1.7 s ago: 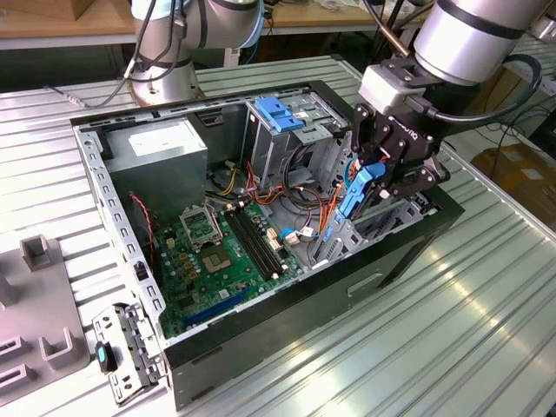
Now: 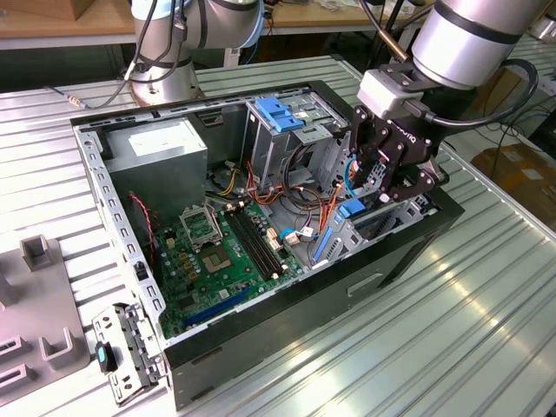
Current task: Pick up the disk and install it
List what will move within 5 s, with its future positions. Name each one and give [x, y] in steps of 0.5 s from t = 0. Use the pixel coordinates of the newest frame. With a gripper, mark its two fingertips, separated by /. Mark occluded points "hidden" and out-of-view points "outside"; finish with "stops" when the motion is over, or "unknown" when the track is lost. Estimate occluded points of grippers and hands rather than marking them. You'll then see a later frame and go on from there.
gripper: [357, 186]/[373, 205] [361, 193]/[368, 200] [365, 196]/[365, 197] [365, 196]/[365, 197] [365, 197]/[365, 197] [365, 197]/[365, 197] [371, 194]/[372, 195] [385, 189]/[385, 190] [389, 188]/[390, 188] [392, 183]/[393, 183] [399, 161]/[407, 167]

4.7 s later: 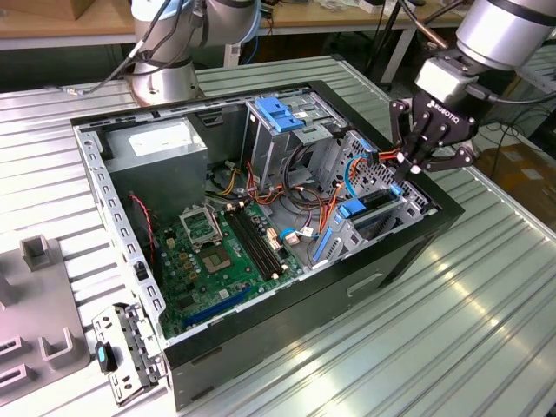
gripper: [400, 178]/[400, 178] [399, 150]/[411, 160] [399, 147]/[411, 156] [399, 148]/[412, 156] [400, 148]/[413, 156] [400, 144]/[413, 152] [400, 145]/[413, 152] [399, 146]/[412, 152] [396, 147]/[410, 153] stops

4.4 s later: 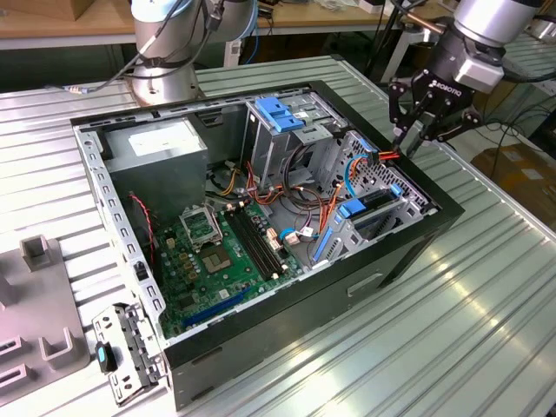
black SATA power connector with coloured wires: [398, 155] [398, 155] [398, 155] [398, 155] [399, 154] [396, 154] [393, 155] [391, 156] [389, 157] stops
gripper: [394, 146]/[408, 152] [394, 148]/[407, 153] [393, 151]/[406, 155] [397, 152]/[402, 153] [398, 151]/[403, 152] [398, 151]/[403, 152] [393, 153]/[397, 154] [388, 155]/[393, 156] stops

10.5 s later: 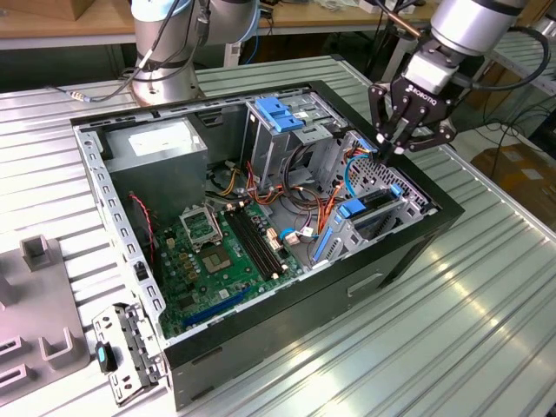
black SATA power connector with coloured wires: [381, 158] [379, 159] [378, 159] [377, 159] [376, 160] [375, 160] [375, 160] [374, 160] [374, 163] [375, 167] [376, 171]
gripper: [380, 156]/[384, 159] [380, 156]/[384, 159] [379, 156]/[384, 159] [379, 156]/[383, 159] [376, 158]/[380, 161] [376, 158]/[380, 161] [376, 158]/[380, 162] [377, 159]/[380, 163] [377, 161]/[380, 165] [379, 166]/[382, 169] [378, 168]/[382, 171]

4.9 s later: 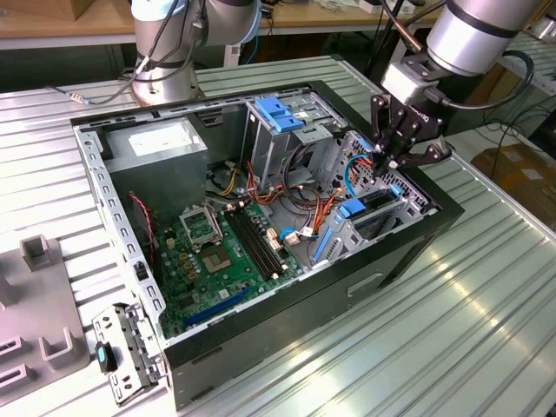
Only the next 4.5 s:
black SATA power connector with coloured wires: [375, 170] [377, 175] [378, 179] [379, 181] [378, 183] [378, 184] [378, 185] stops
gripper: [379, 168]/[382, 171] [376, 171]/[380, 174] [382, 179]/[386, 182] [380, 180]/[384, 184] [381, 183]/[385, 186] [381, 184]/[385, 188] stops

